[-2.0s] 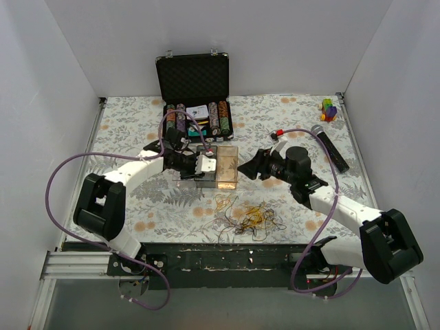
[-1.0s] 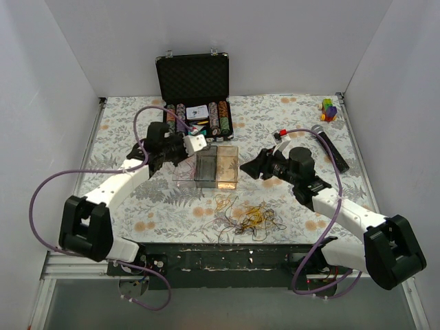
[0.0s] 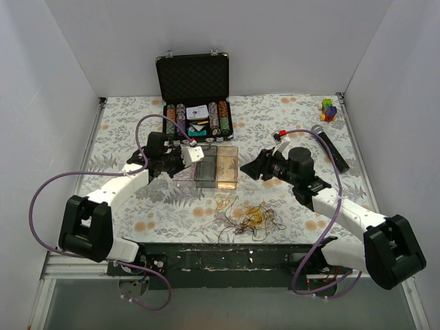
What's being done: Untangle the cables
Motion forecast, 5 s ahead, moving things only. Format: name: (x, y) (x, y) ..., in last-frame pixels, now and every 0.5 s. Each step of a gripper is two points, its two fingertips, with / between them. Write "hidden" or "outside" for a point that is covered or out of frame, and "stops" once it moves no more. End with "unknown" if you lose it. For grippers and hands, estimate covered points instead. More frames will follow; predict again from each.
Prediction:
robot's left gripper: (186, 165)/(186, 166) (189, 163)/(192, 172) (177, 130)/(188, 149) (153, 157)/(168, 164) (160, 157)/(171, 160) (168, 152)/(178, 156) (173, 151)/(180, 154) (178, 154)/(179, 155) (177, 131)/(178, 132) (187, 138)/(187, 139) (188, 151)/(189, 152)
robot's right gripper: (241, 167)/(248, 165) (241, 167)/(248, 166) (241, 168)/(248, 166) (240, 169)/(249, 167) (239, 171)/(248, 168) (239, 172)/(247, 170) (238, 170)/(246, 168) (235, 172)/(242, 170) (234, 174)/(242, 172) stops

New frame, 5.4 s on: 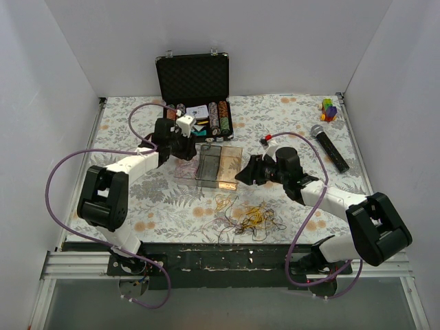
tangle of yellow and black cables: (250, 217) (250, 217) (250, 217) (250, 217) (250, 217) (250, 217) (250, 217) (248, 217) (240, 212) (230, 212) (219, 212)
thin pink cable: (221, 223) (221, 223) (221, 223) (221, 223) (221, 223) (222, 222) (224, 216) (227, 203) (234, 182) (238, 170) (242, 158)
thin yellow cable: (253, 215) (253, 215) (253, 215) (253, 215) (253, 215) (253, 215) (253, 215) (250, 213) (239, 208) (228, 207) (217, 207)
robot's left gripper: (188, 149)/(196, 153) (184, 138)/(199, 145) (194, 133)/(205, 147) (215, 206)/(211, 227) (218, 218)/(215, 232) (217, 217)/(215, 227) (214, 219)/(214, 220) (226, 185)/(226, 186) (223, 152)/(224, 154) (225, 136)/(225, 138) (229, 144)/(229, 146)
robot's right gripper: (236, 176)/(243, 174) (224, 158)/(231, 156) (233, 171)/(242, 170) (241, 174)/(251, 173) (243, 174)/(254, 172) (244, 175)/(254, 173) (244, 175)/(253, 173) (243, 179)/(253, 176) (245, 190)/(255, 186) (235, 201)/(245, 197) (225, 205)/(235, 198)

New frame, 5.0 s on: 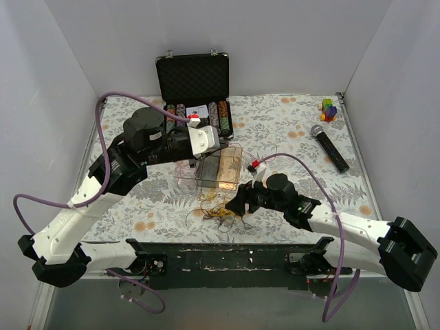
clear three-compartment tray: (208, 166) (208, 166) (208, 166) (208, 166) (208, 166) (208, 166) (208, 166) (208, 166) (207, 167) (203, 171) (201, 173)
tangle of yellow and black cables: (219, 212) (218, 211) (228, 210) (238, 209) stops
thin pink cable: (242, 158) (245, 130) (240, 116) (232, 108) (224, 104) (215, 100) (208, 99) (213, 119) (204, 126) (187, 106) (182, 116)
thin pink cable: (186, 164) (186, 164) (186, 164) (186, 164) (186, 164) (186, 164) (186, 164) (186, 164) (185, 167) (182, 175) (181, 178)
thin yellow cable: (217, 207) (216, 206) (227, 205) (238, 204) stops
robot's left gripper: (229, 144)/(229, 146) (223, 120)/(224, 122) (198, 71)/(200, 73) (211, 101)/(212, 103) (204, 103)/(206, 104) (191, 100)/(192, 101) (189, 100)/(190, 101) (194, 111)/(195, 113) (197, 138)/(198, 139) (168, 100)/(169, 101) (160, 113)/(162, 114)
robot's right gripper: (225, 205)/(235, 198) (225, 209)/(232, 205) (239, 209)/(239, 209) (250, 200)/(262, 197) (247, 184)/(259, 181) (247, 171)/(259, 170) (236, 174)/(246, 173) (232, 176)/(242, 174) (231, 176)/(236, 175) (229, 180)/(233, 179) (229, 180)/(233, 179)

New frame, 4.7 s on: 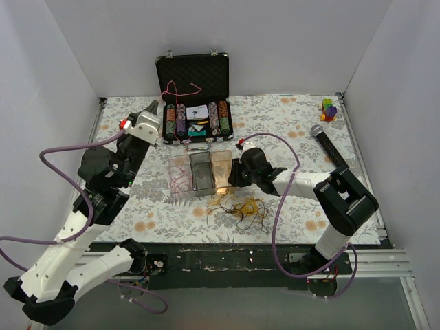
thin pink cable: (179, 96) (186, 129) (188, 147) (184, 169) (183, 175) stops
robot's left gripper: (157, 101)/(159, 102) (167, 125)/(168, 126) (173, 145)/(174, 146) (176, 172)/(177, 173) (174, 184)/(175, 185) (167, 182)/(168, 183) (173, 184)/(174, 186) (184, 186)/(187, 194) (166, 131)/(188, 153) (144, 140)/(166, 149) (143, 147)/(162, 154)
robot's right gripper: (229, 180)/(233, 179) (229, 180)/(233, 179) (229, 180)/(234, 180) (230, 181)/(236, 180) (230, 183)/(240, 181) (230, 182)/(241, 181) (230, 182)/(242, 180) (229, 173)/(240, 171) (211, 157)/(222, 155) (189, 157)/(199, 155) (187, 164)/(188, 163)

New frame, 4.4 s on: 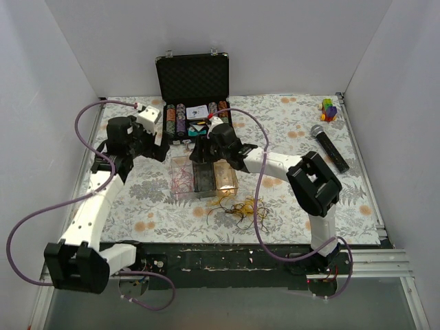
robot's left gripper: (147, 136)/(169, 146) (142, 145)/(162, 153) (145, 148)/(162, 154) (144, 146)/(161, 152) (144, 143)/(161, 150) (144, 142)/(161, 150) (147, 142)/(163, 151) (145, 140)/(162, 149) (144, 139)/(162, 149) (156, 136)/(171, 149) (224, 167)/(225, 191)
robot's right gripper: (191, 157)/(201, 155) (188, 162)/(189, 161) (178, 164)/(180, 163) (182, 175)/(186, 173) (176, 170)/(187, 165) (179, 161)/(192, 155) (179, 165)/(189, 160) (180, 173)/(187, 170) (179, 175)/(191, 169) (214, 171)/(227, 166) (246, 174)/(260, 173)

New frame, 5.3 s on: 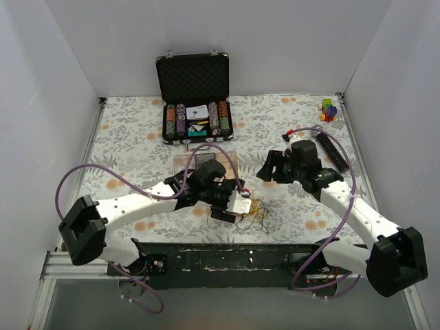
tangle of yellow and black cables: (241, 208) (241, 208) (242, 208) (250, 211) (255, 209) (259, 210) stops
thin yellow cable: (241, 204) (241, 204) (241, 204) (242, 202) (250, 195) (259, 178) (245, 162) (230, 147) (219, 139) (213, 141) (215, 136)
robot's left gripper: (239, 193)/(234, 215) (243, 195)/(242, 202) (248, 190)/(248, 192) (257, 180)/(257, 181) (264, 166)/(264, 168) (260, 142)/(261, 144) (237, 85)/(238, 87) (208, 54)/(210, 56) (220, 104)/(222, 105) (210, 110)/(211, 111) (206, 111)/(207, 112)
robot's right gripper: (257, 174)/(270, 175) (258, 177)/(270, 178) (255, 185)/(268, 185) (249, 196)/(256, 195) (259, 197)/(259, 197) (267, 197)/(267, 197) (270, 197)/(270, 197) (270, 198)/(270, 198) (265, 187)/(277, 188) (269, 179)/(282, 180) (268, 175)/(281, 176)

